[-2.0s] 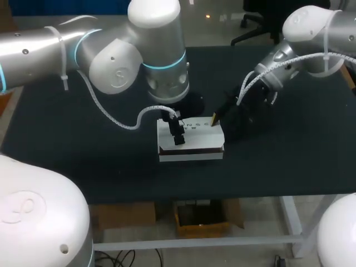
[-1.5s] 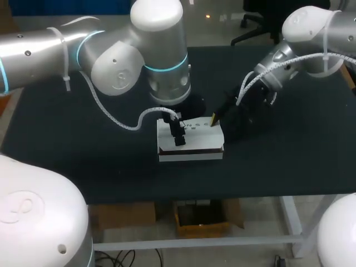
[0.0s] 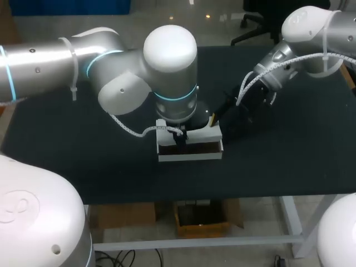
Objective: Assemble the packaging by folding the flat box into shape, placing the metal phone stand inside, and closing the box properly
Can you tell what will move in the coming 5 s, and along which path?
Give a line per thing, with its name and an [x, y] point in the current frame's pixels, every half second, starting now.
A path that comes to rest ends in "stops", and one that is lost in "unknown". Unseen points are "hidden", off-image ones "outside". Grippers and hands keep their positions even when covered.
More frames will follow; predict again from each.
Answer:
robot's left gripper: [181, 135] [180, 139] [180, 142] [180, 143] [180, 143] [180, 144] [179, 144] [172, 143] [164, 139] [166, 140] [165, 144]
robot's right gripper: [219, 129] [220, 128] [223, 128] [223, 132] [219, 137] [218, 141] stops

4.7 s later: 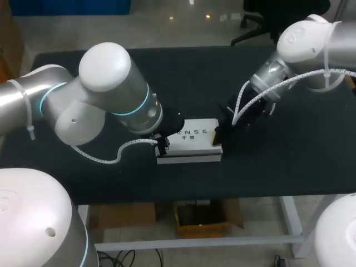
robot's left gripper: [166, 141] [165, 146] [166, 146] [165, 148] [168, 146] [175, 154] [188, 169] [193, 176] [198, 180] [197, 180] [192, 168]
robot's right gripper: [217, 142] [217, 145] [217, 145] [217, 147] [218, 143] [235, 133] [259, 126] [273, 124] [272, 120] [282, 115] [279, 113]

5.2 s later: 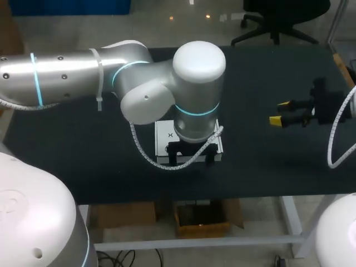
white cardboard box: [189, 141] [187, 136] [187, 125] [186, 113] [185, 102] [183, 92] [182, 84] [182, 77] [181, 74] stops
robot's left gripper: [191, 162] [187, 155] [186, 143] [186, 130] [185, 117] [183, 107] [182, 99] [181, 90] [183, 86] [175, 92] [162, 104]
robot's right gripper: [279, 113] [279, 113] [279, 113] [279, 113] [282, 108] [284, 100] stops

